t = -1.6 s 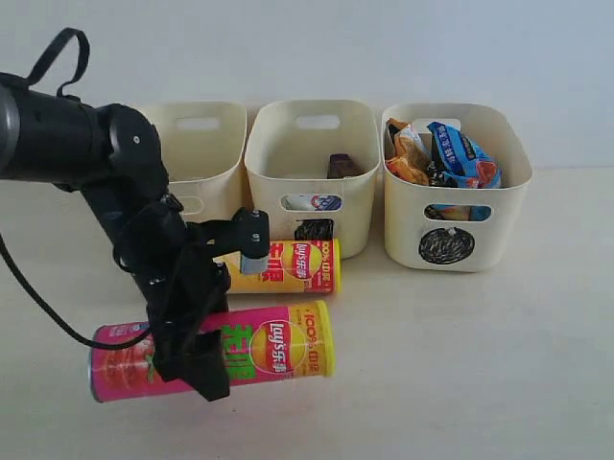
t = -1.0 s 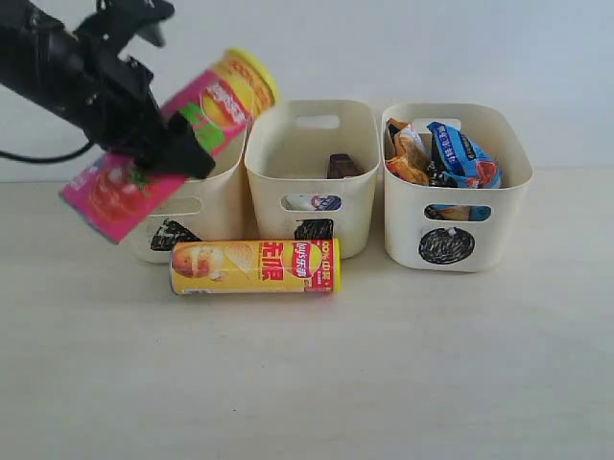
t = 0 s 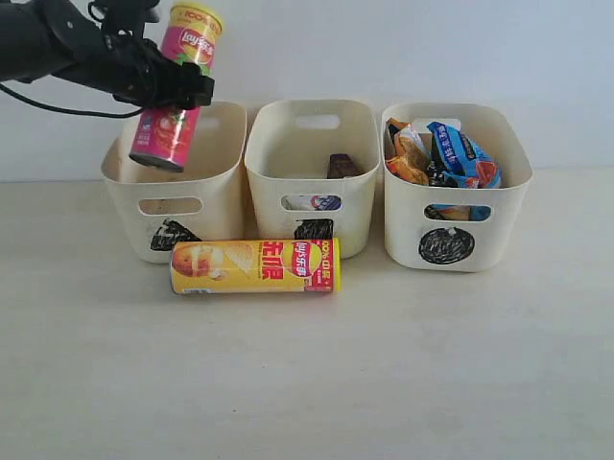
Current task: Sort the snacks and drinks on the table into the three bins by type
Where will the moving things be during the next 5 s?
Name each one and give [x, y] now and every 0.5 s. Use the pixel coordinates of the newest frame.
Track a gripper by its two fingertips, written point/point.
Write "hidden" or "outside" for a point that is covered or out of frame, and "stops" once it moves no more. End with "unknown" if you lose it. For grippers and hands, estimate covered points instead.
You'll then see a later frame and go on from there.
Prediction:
pink chips can: [178, 87] [191, 143] [200, 188] [197, 188] [197, 188] hidden hidden [197, 188] stops
robot's left gripper: [168, 92]/[210, 98] [166, 106]/[219, 113] [180, 95]/[200, 103] [176, 130]/[178, 132] [221, 229]/[220, 235] [238, 236]/[236, 294] [253, 234]/[253, 293] [245, 231]/[247, 285] [227, 225]/[227, 280] [248, 237]/[241, 298] [254, 244]/[252, 305]

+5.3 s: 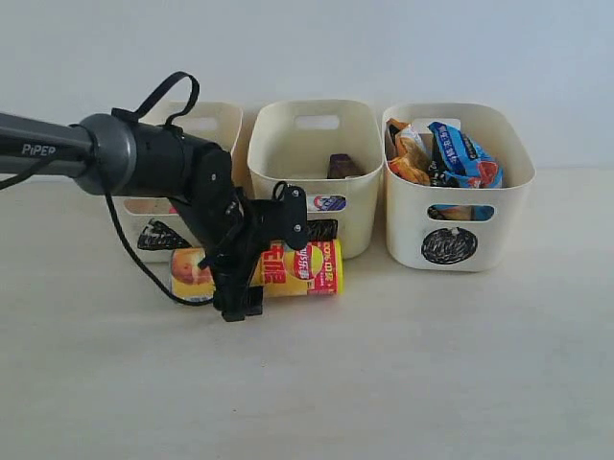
yellow chips can: [256, 271] [255, 266] [189, 137] [137, 62] [130, 66] [146, 110] [161, 175] stops
robot's left gripper: [258, 255]/[257, 313] [249, 279]/[250, 325] [188, 102]/[234, 137] [91, 36]/[147, 49] [118, 74]/[166, 81] [120, 89]/[177, 97] [92, 89]/[119, 96] [31, 117]/[35, 118] outside outside outside

